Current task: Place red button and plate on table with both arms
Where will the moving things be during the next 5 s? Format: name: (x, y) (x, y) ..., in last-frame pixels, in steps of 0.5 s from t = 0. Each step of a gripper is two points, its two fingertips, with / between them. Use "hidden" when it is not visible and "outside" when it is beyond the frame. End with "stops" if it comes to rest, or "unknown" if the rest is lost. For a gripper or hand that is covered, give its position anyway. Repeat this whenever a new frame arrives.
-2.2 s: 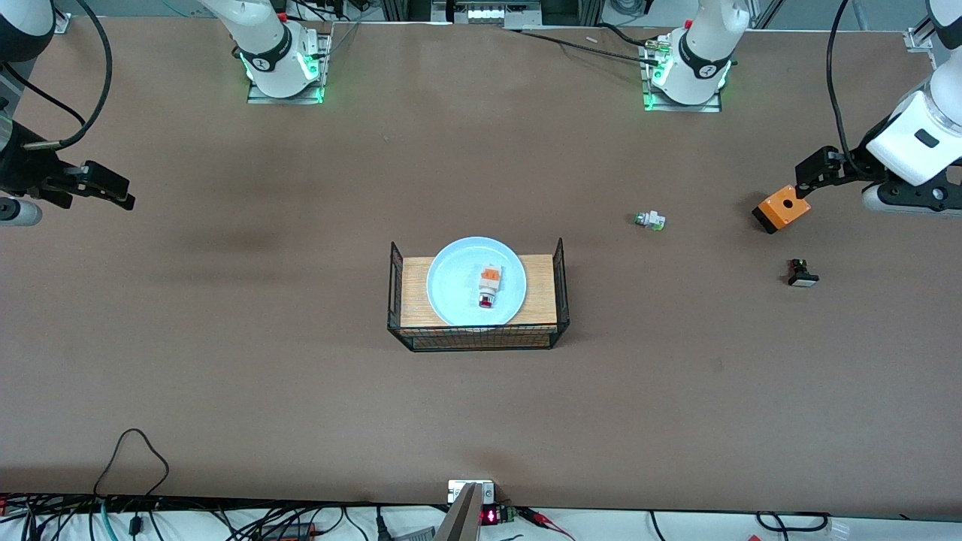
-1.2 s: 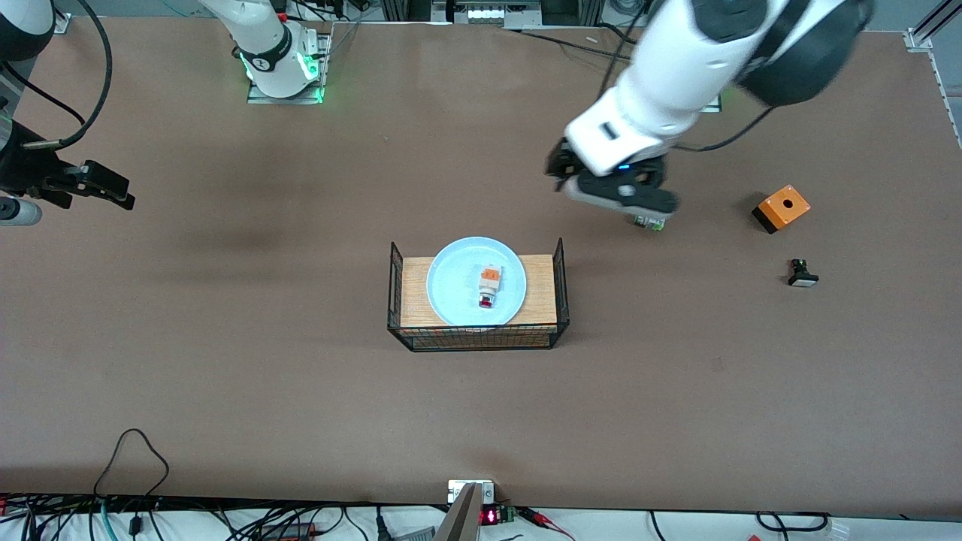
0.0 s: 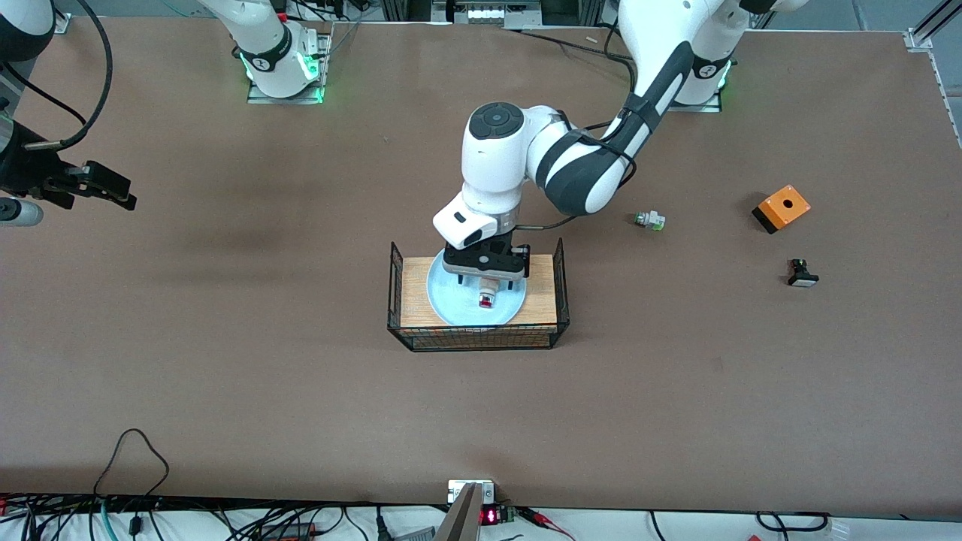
red push button with white and orange body: (489, 286) (488, 286) (501, 276) (579, 246) hidden hidden hidden hidden (732, 295) stops
light blue plate: (476, 283) (476, 283) (476, 283) (476, 283) (476, 283) (476, 283) (476, 283) (476, 283) (473, 281) (476, 280) (471, 241)
robot's left gripper: (461, 281)/(506, 287) (473, 287)/(495, 289) (485, 270)/(506, 271) (575, 248)/(601, 246) (700, 281)/(725, 285) (740, 290)/(762, 294) (732, 299)/(750, 303) (724, 299)/(741, 303) (717, 299)/(749, 306) (728, 284)/(773, 295) (752, 257)/(804, 269)
robot's right gripper: (74, 204)/(131, 205) (74, 204)/(131, 205) (75, 205)/(132, 207) (114, 202)/(166, 211) (253, 194)/(296, 212) (370, 201)/(402, 232) (415, 218)/(443, 251) (424, 232)/(449, 264) (438, 246)/(443, 253) (445, 247)/(446, 248) (440, 200)/(441, 201)

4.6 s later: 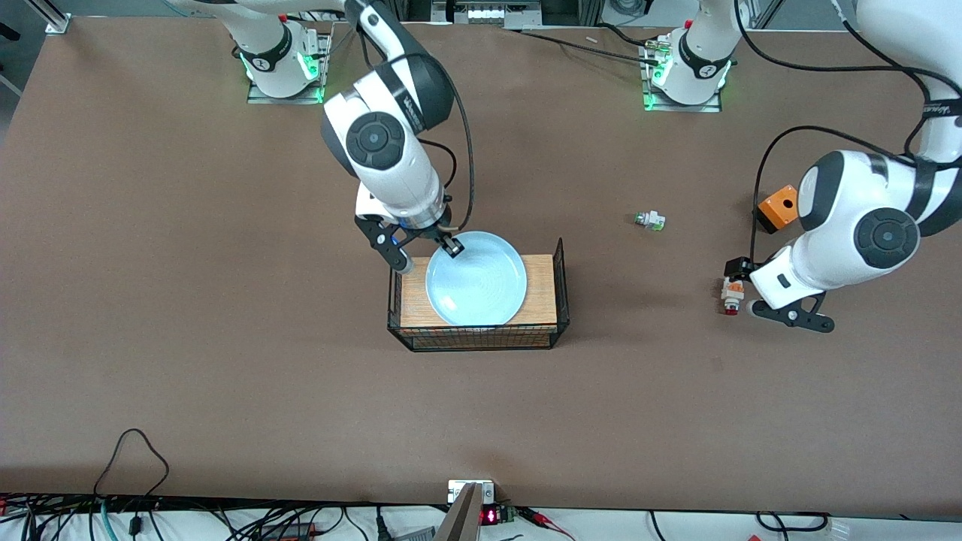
light blue plate: (476, 280) (469, 230) (350, 254) (248, 269) (242, 260) (254, 265) stops
robot's left gripper: (732, 279)/(778, 290) (761, 248)/(816, 260) (786, 200)/(850, 212) (783, 222)/(842, 227) (773, 205)/(832, 210) stops
robot's right gripper: (446, 243)/(447, 244) (432, 187)/(433, 188) (312, 236)/(313, 237) (182, 249)/(184, 249) (189, 254)/(191, 254) (213, 266)/(214, 266) (212, 265)/(222, 264) (192, 260)/(231, 261) (154, 253)/(203, 253) (69, 224)/(127, 228) (59, 211)/(117, 216)

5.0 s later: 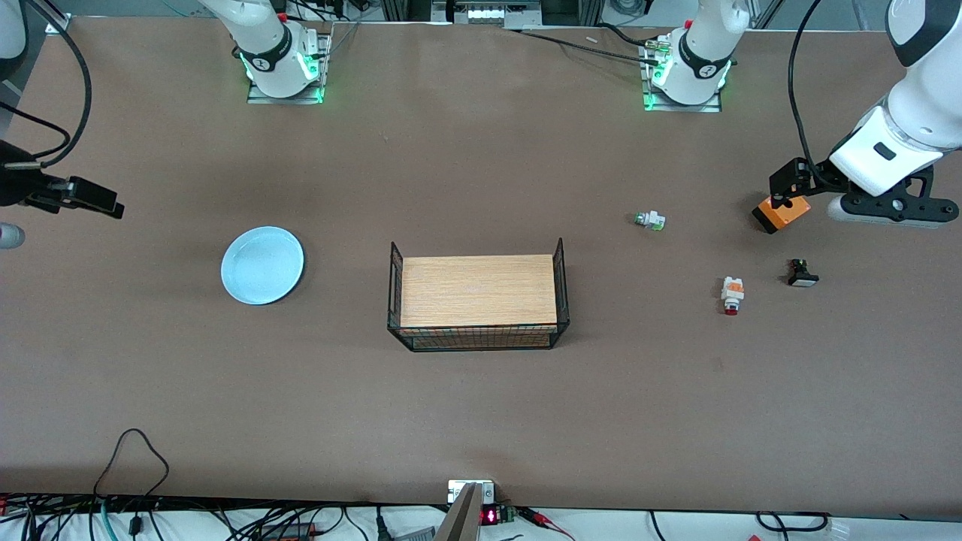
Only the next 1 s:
robot's right gripper: (61, 208)/(119, 213) (60, 185)/(118, 188) (58, 180)/(117, 183)

